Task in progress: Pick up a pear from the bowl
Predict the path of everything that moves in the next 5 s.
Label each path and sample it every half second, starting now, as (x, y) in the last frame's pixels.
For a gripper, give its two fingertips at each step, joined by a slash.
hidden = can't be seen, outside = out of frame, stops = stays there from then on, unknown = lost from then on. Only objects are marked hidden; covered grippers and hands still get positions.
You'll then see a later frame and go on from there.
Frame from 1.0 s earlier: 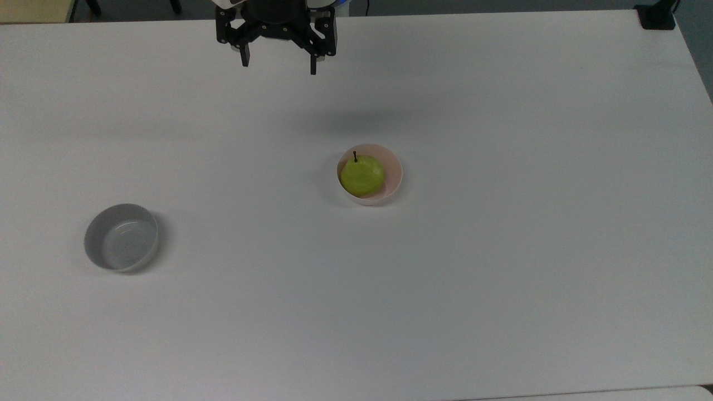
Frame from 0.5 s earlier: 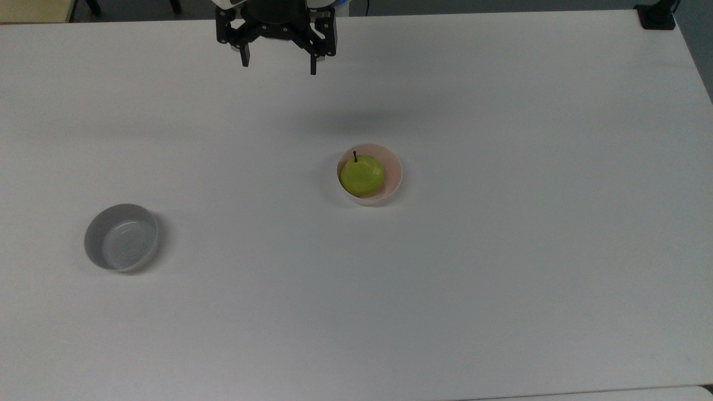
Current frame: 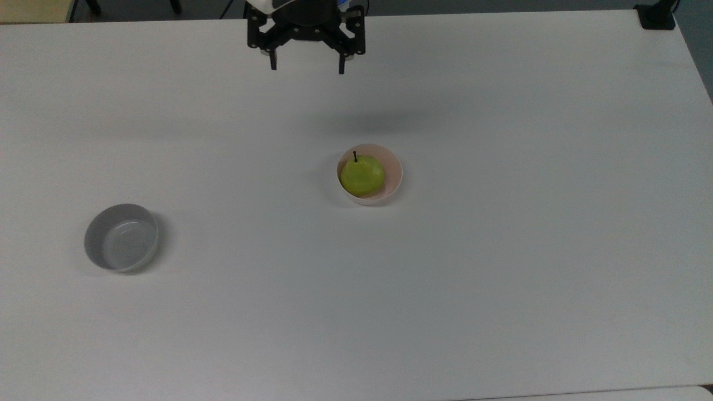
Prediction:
green pear: (362, 176) (362, 176) (362, 176) (362, 176) (362, 176) (362, 176) (362, 176) (363, 176) (364, 173) (362, 159) (352, 136)
gripper: (276, 68)/(336, 72) (335, 96)/(391, 92) (338, 138)/(388, 127) (342, 161)/(388, 149) (344, 169)/(388, 157) (346, 174)/(388, 162) (345, 176)/(385, 164) (347, 176)/(383, 165) (348, 175)/(384, 165) (347, 164)/(385, 154) (336, 134)/(377, 126)

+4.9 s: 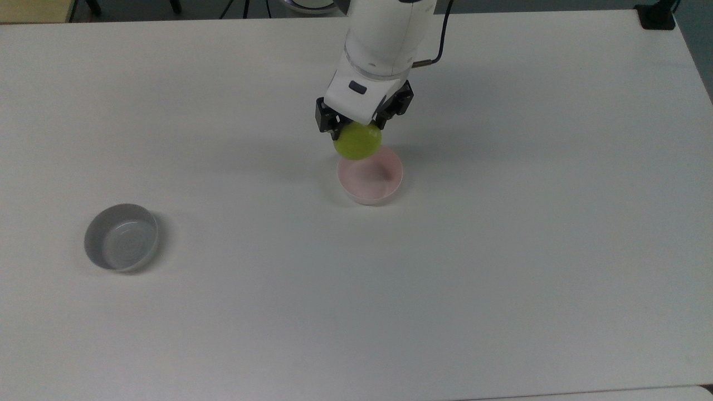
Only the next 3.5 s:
green pear: (358, 137) (318, 128) (247, 138) (251, 181) (254, 188) stops
gripper: (339, 137)/(380, 128) (303, 125)/(346, 120) (225, 132)/(270, 132) (233, 176)/(275, 175) (237, 183)/(277, 182) (233, 182)/(280, 181) (229, 180)/(279, 179) (237, 135)/(293, 137)

